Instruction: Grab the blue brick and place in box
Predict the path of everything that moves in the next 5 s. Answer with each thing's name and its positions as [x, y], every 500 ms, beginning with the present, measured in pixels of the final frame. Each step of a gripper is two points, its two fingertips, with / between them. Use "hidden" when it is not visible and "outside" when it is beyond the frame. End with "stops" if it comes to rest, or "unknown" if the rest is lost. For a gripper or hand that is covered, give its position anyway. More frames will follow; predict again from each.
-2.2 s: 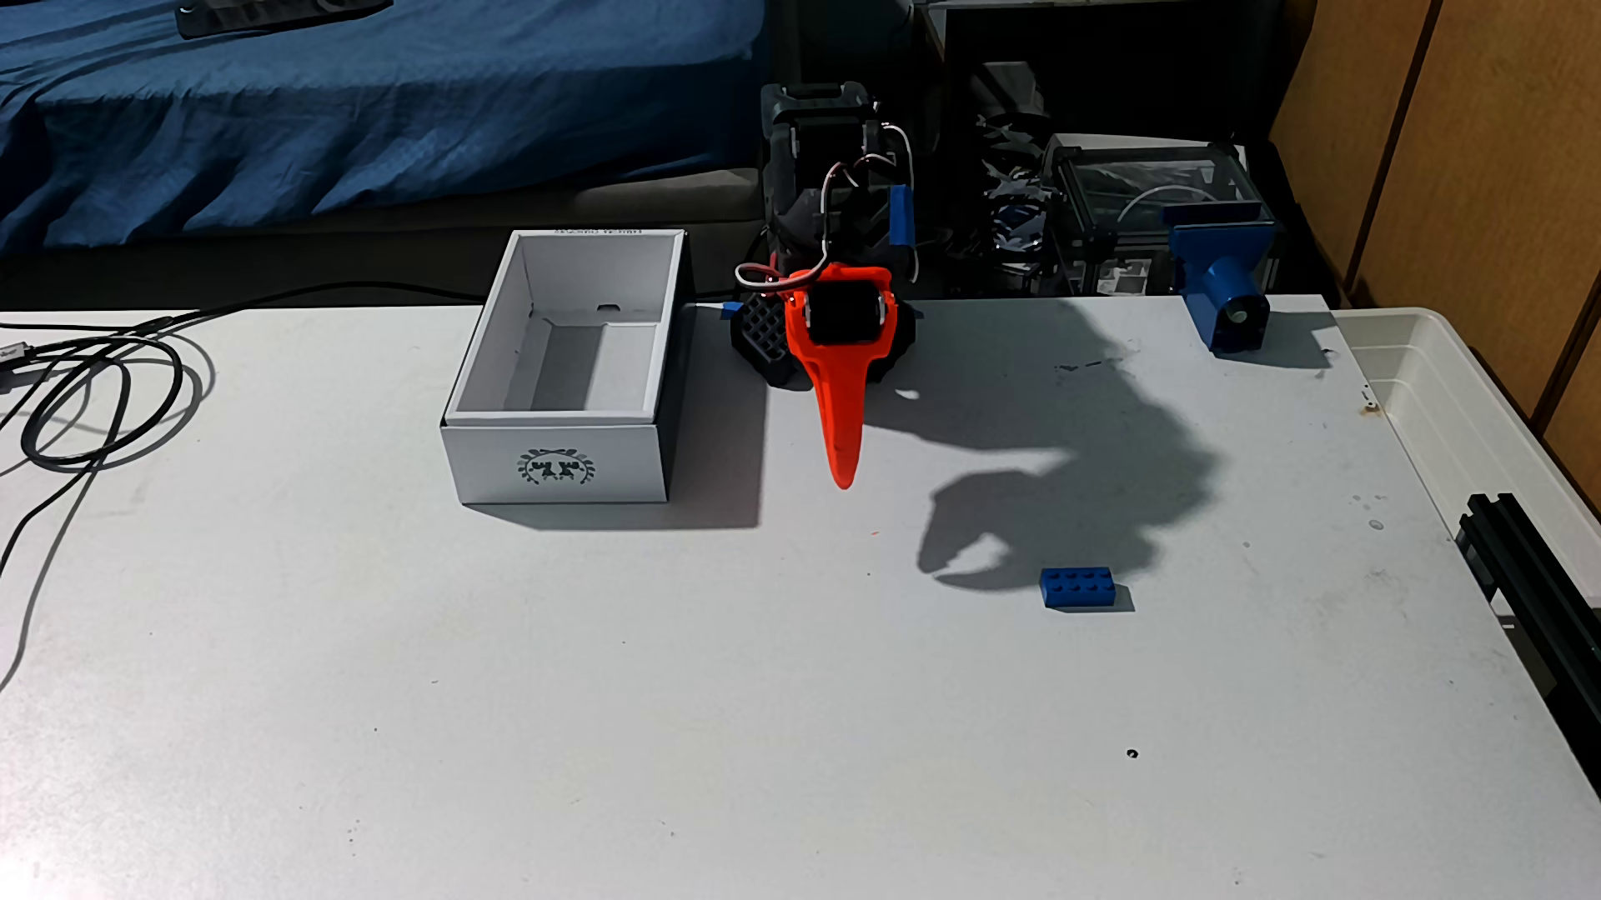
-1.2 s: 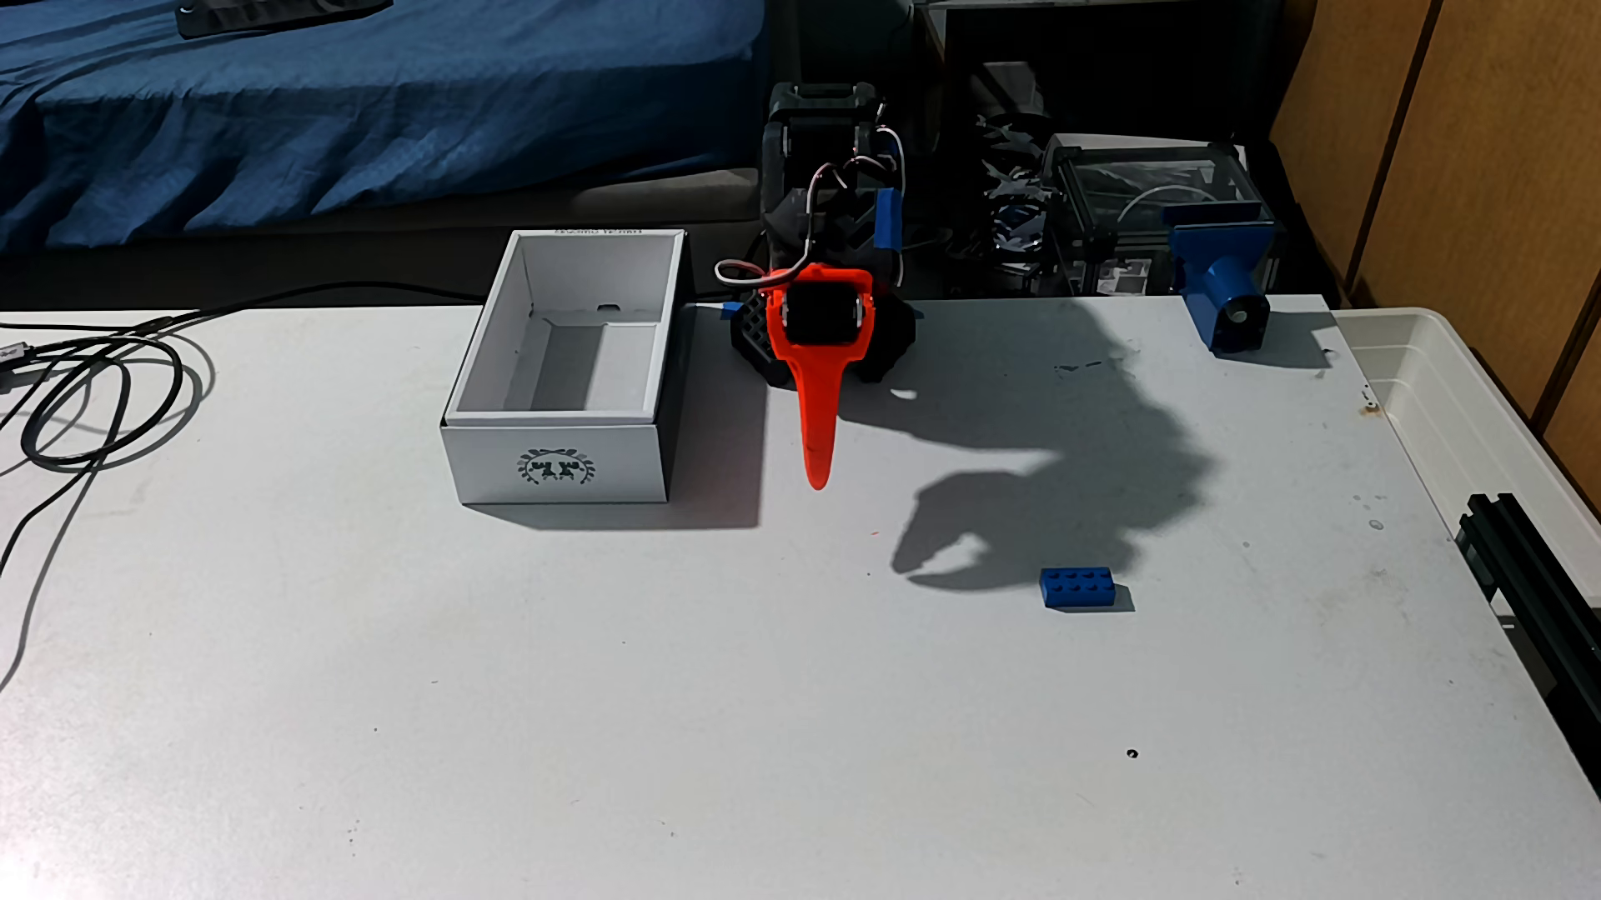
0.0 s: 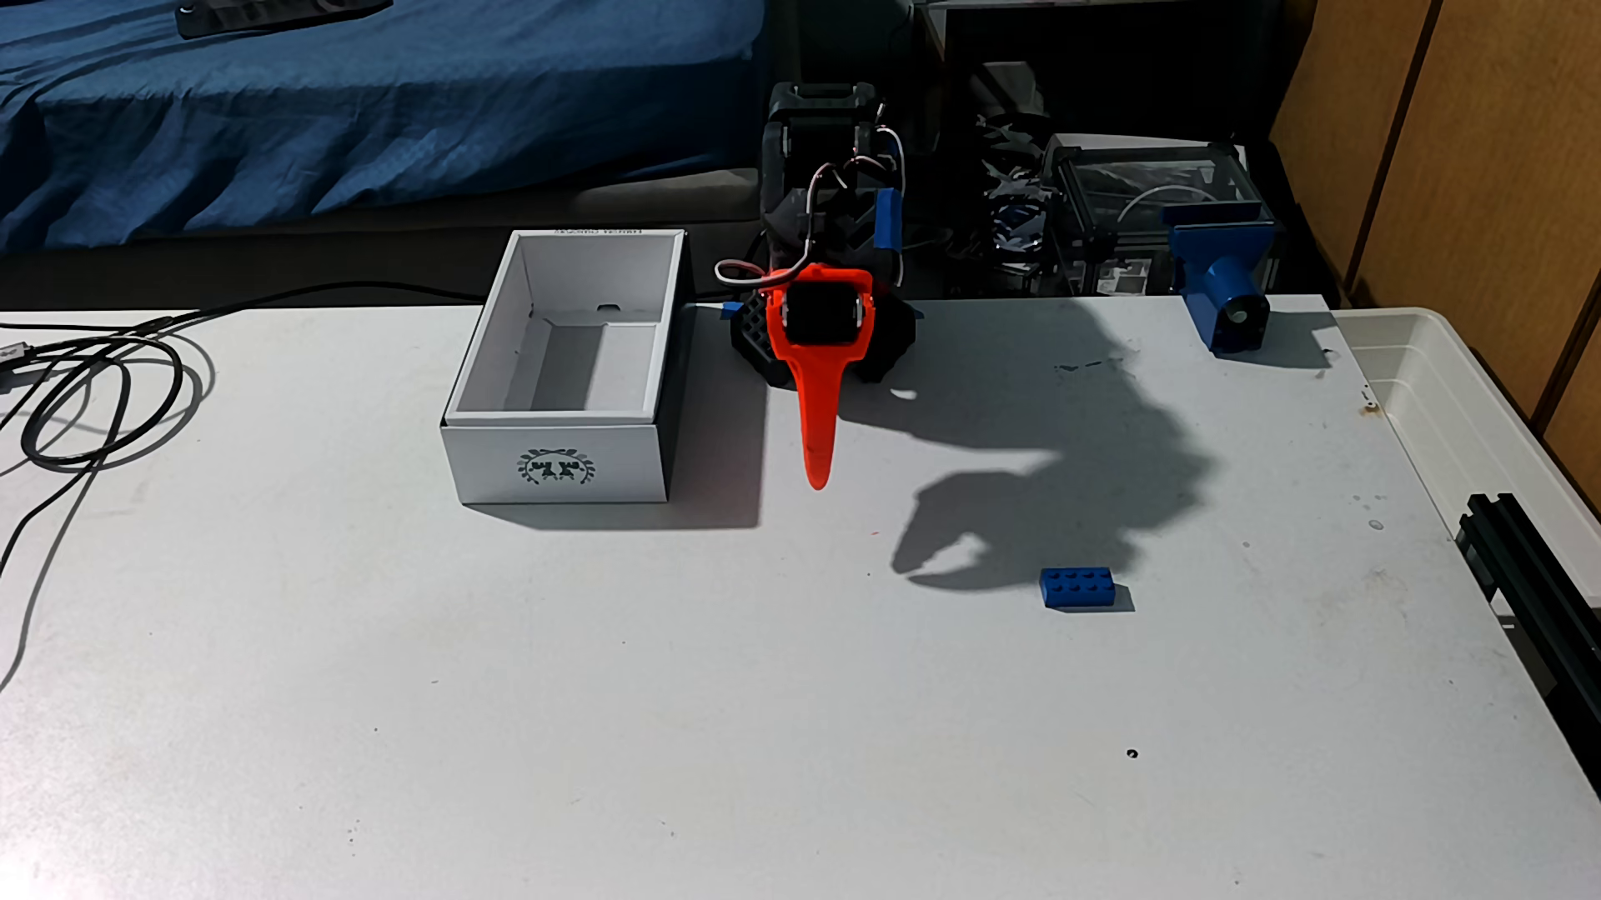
gripper: [819, 490]/[819, 490] [819, 490]/[819, 490] [810, 490]/[810, 490] [730, 423]/[730, 423] [748, 295]/[748, 295] [789, 316]/[789, 316] [904, 435]/[904, 435] [985, 497]/[985, 498] [997, 499]/[997, 499] [1029, 514]/[1029, 515] [1047, 543]/[1049, 557]

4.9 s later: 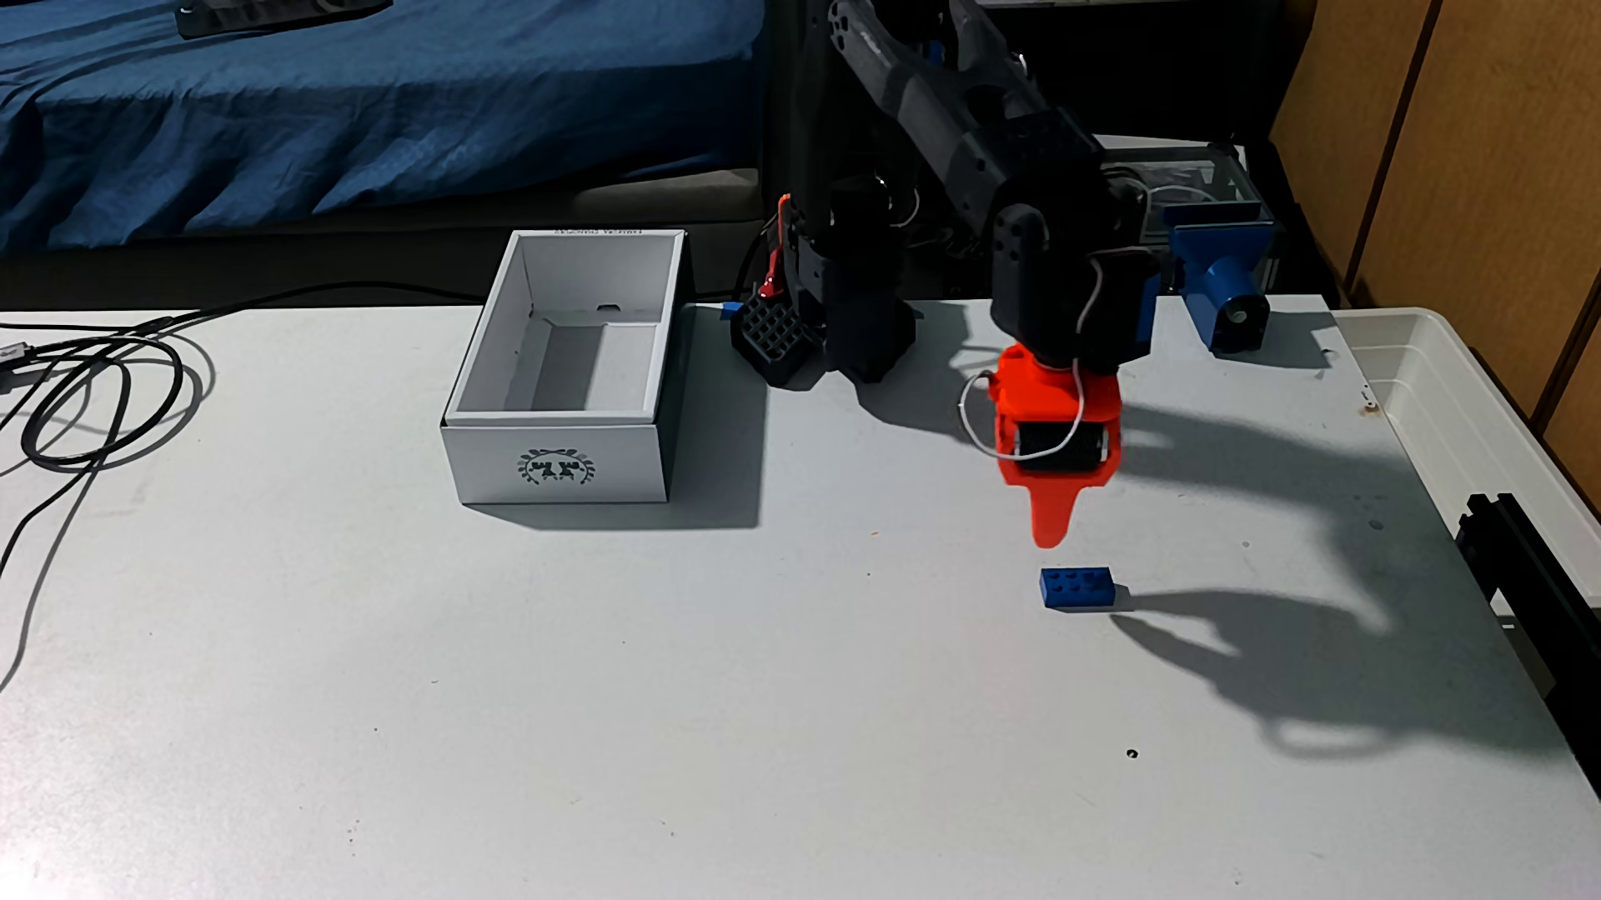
blue toy brick: [1078, 588] [1078, 588] [1078, 586] [1080, 578] [988, 525] [833, 443] [678, 360] [640, 379] [603, 397] [573, 412] [573, 412]
gripper: [1045, 544]/[1045, 546] [1064, 555]/[1071, 585] [1071, 570]/[1078, 603] [1077, 574]/[1083, 601] [1083, 573]/[1086, 584] [973, 514]/[971, 525] [681, 360]/[672, 366] [571, 308]/[562, 315] [574, 338]/[563, 346] [576, 336]/[561, 347] [582, 270]/[581, 270]

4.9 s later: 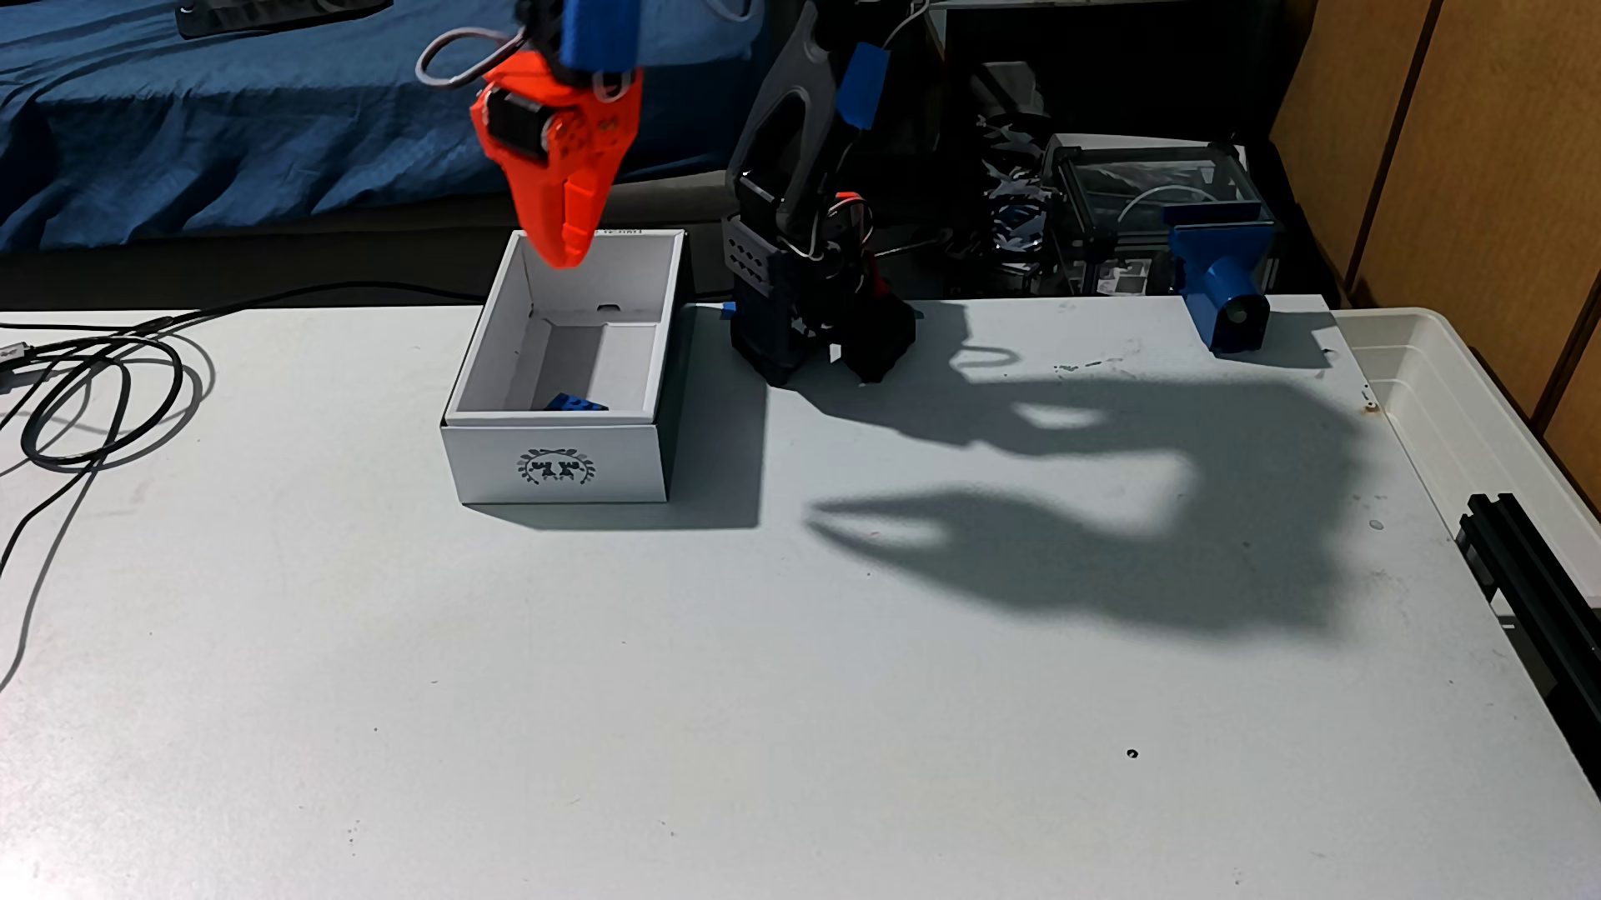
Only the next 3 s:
gripper: [572, 272]/[568, 274] [694, 291]/[694, 291] [787, 372]/[787, 372] [820, 437]/[820, 437] [821, 471]/[821, 471] [821, 494]/[821, 494] [821, 494]/[821, 494]

